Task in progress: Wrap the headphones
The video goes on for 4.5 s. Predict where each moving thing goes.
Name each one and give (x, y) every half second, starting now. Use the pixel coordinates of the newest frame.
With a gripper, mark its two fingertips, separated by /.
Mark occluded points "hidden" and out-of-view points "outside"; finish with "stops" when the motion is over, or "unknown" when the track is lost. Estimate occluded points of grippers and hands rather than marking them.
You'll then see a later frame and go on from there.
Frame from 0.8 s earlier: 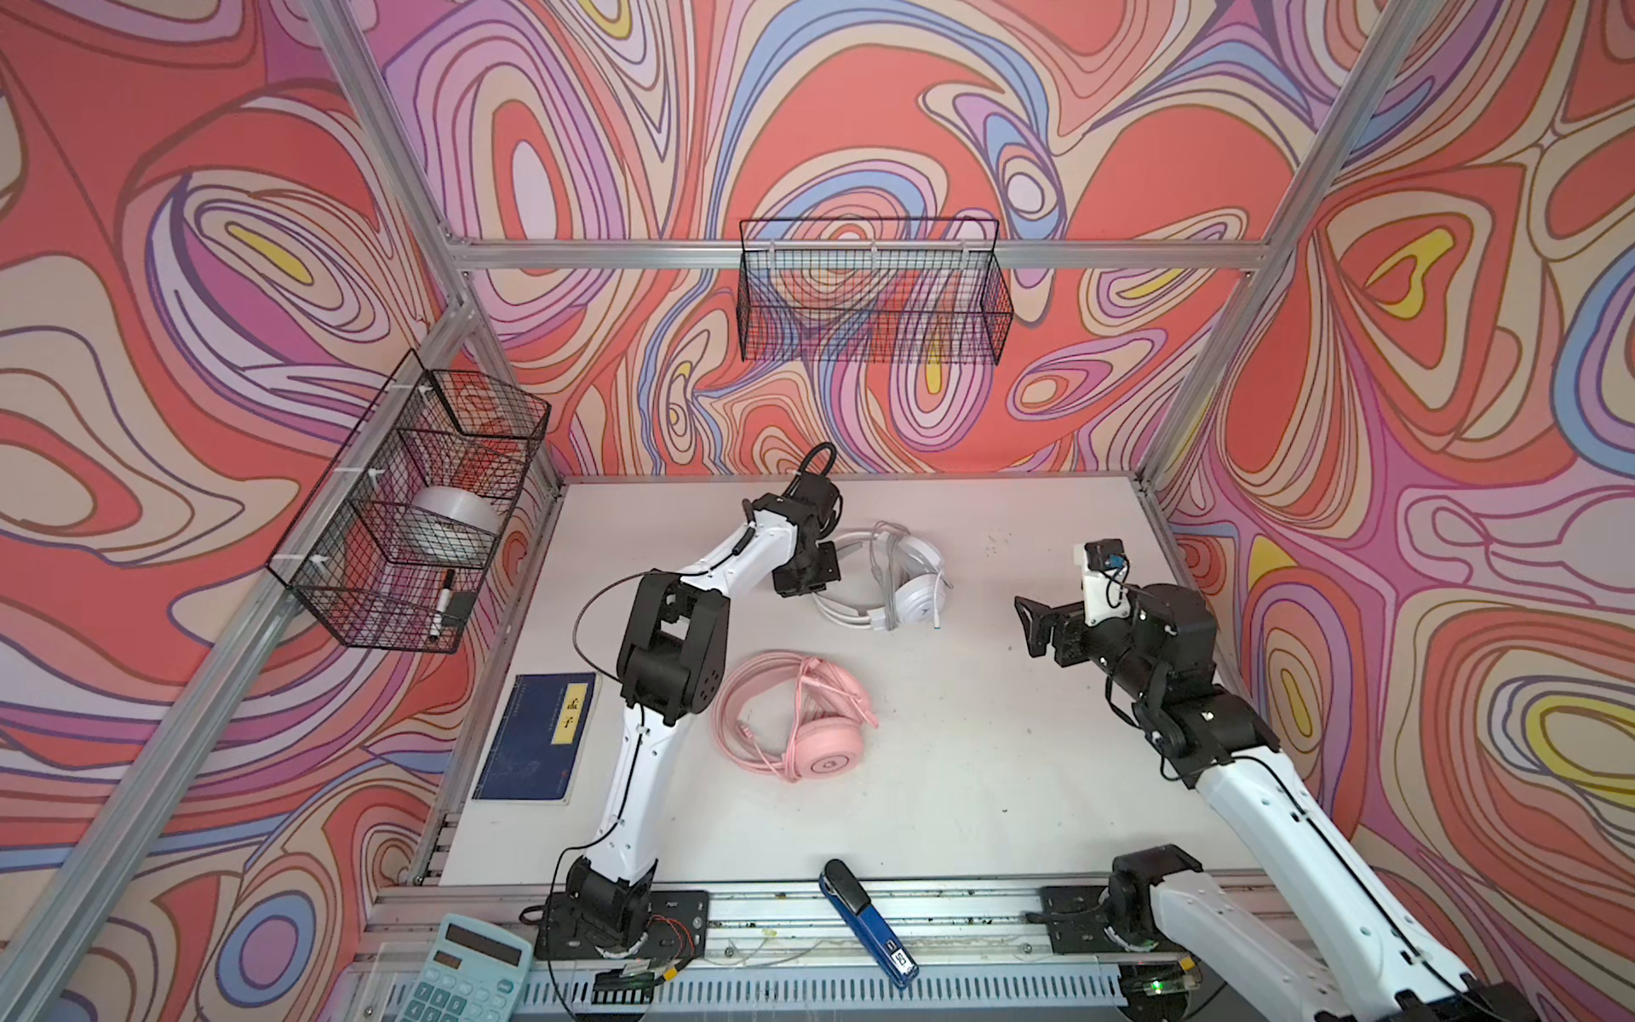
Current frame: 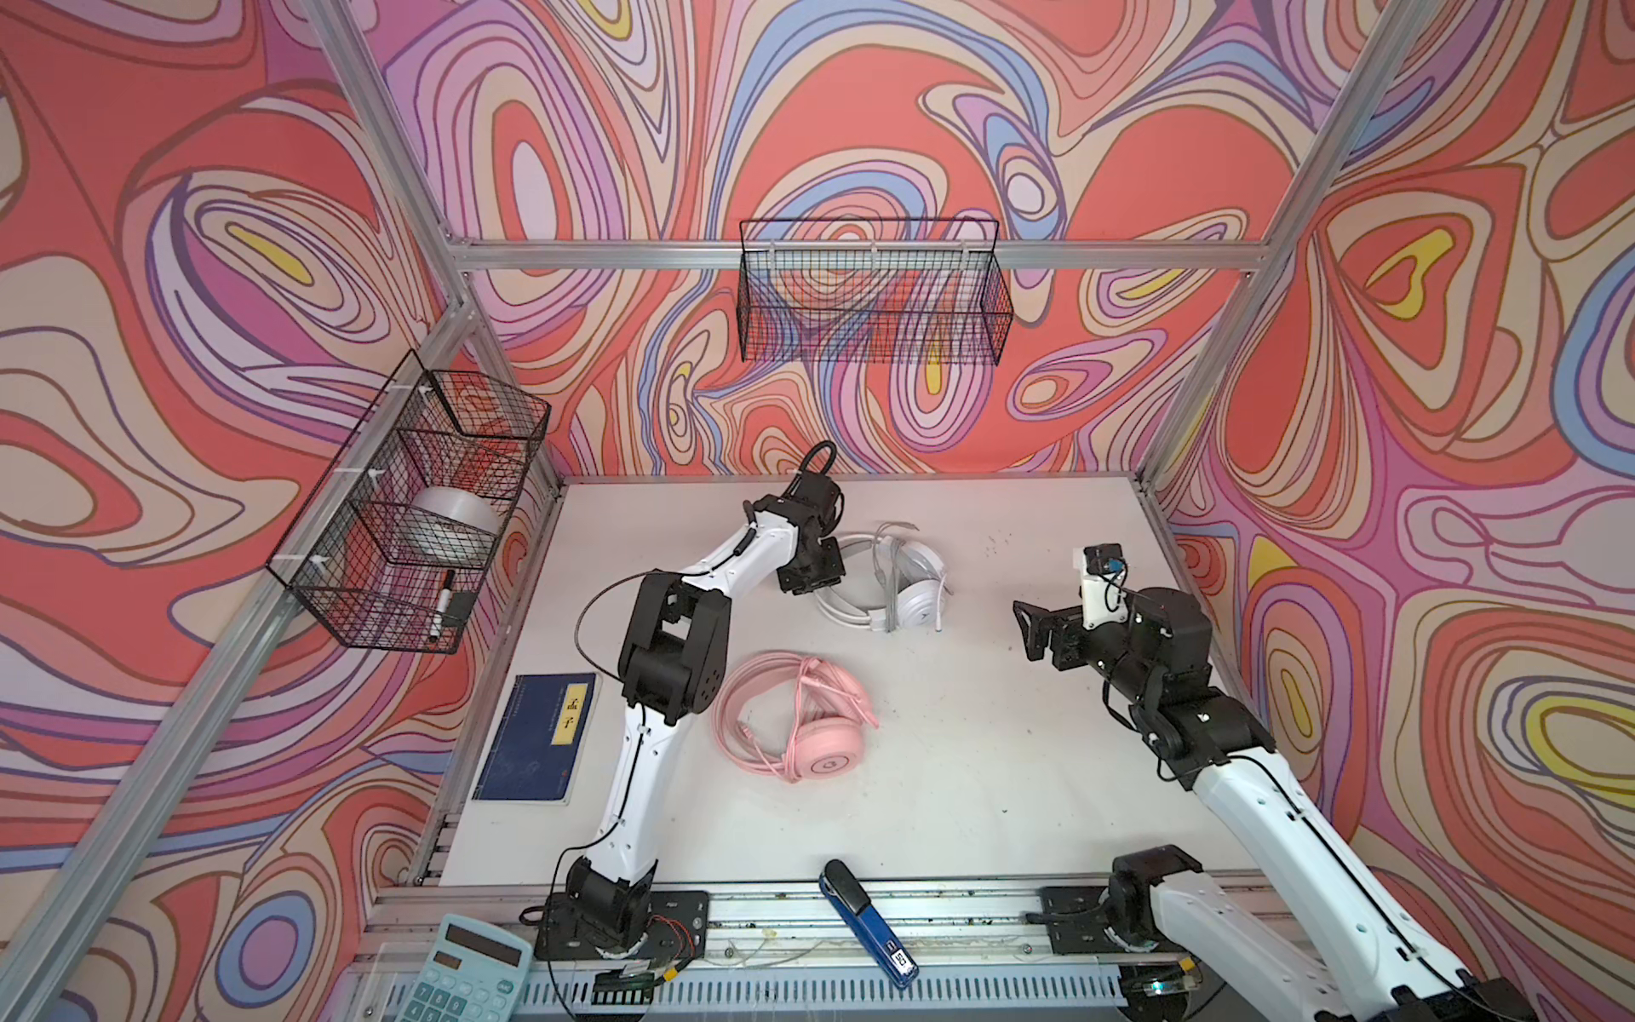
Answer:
robot's left gripper: (813, 587)/(832, 581) (802, 589)/(844, 576) (762, 548)/(820, 535) (653, 578)/(722, 570) (626, 613)/(694, 604) (639, 598)/(704, 595) (631, 612)/(696, 609) (615, 625)/(680, 619) stops
robot's right gripper: (1016, 604)/(1080, 591) (1015, 607)/(1077, 594) (1016, 581)/(1081, 568) (1034, 564)/(1101, 557) (1046, 587)/(1107, 592) (1047, 594)/(1106, 603) (1031, 592)/(1087, 594) stops

